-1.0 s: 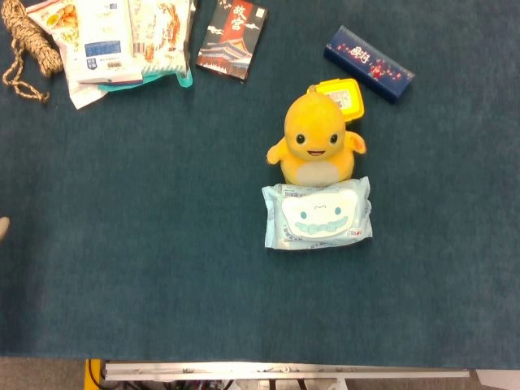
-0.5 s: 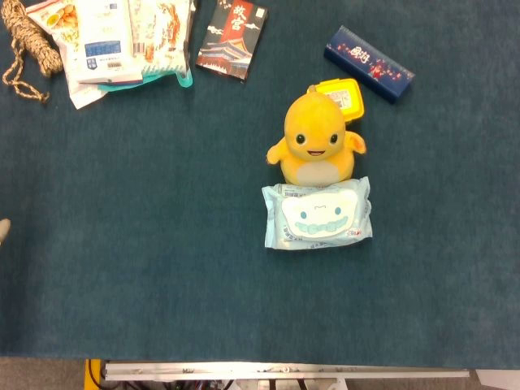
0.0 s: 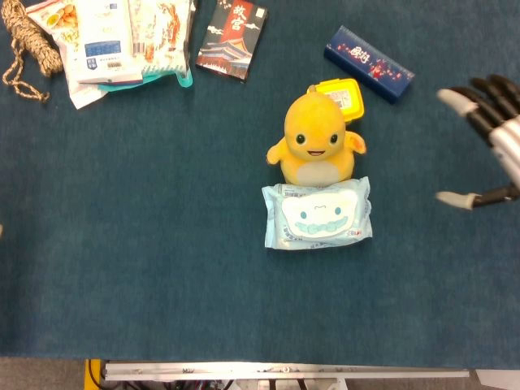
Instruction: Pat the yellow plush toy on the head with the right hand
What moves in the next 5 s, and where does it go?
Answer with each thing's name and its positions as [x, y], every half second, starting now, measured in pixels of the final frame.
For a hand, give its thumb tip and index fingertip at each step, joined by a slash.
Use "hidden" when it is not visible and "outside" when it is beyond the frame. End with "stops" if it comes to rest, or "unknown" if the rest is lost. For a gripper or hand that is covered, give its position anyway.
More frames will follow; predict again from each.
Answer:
right hand: [438, 196]/[440, 94] [358, 185]/[346, 94] [304, 175]/[289, 91] [275, 172]/[260, 93] [276, 170]/[262, 92] [273, 173]/[258, 93] [271, 169]/[257, 92] [280, 153]/[270, 75] [270, 167]/[256, 89] [273, 159]/[263, 83] [292, 139]/[287, 60]

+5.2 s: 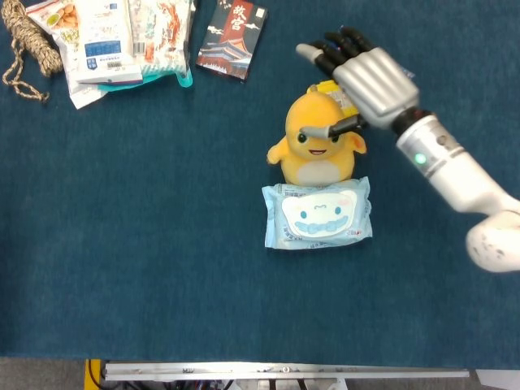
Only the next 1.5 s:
right hand: [301, 131]/[298, 49] [415, 141]/[422, 45] [490, 161]/[507, 62] outside

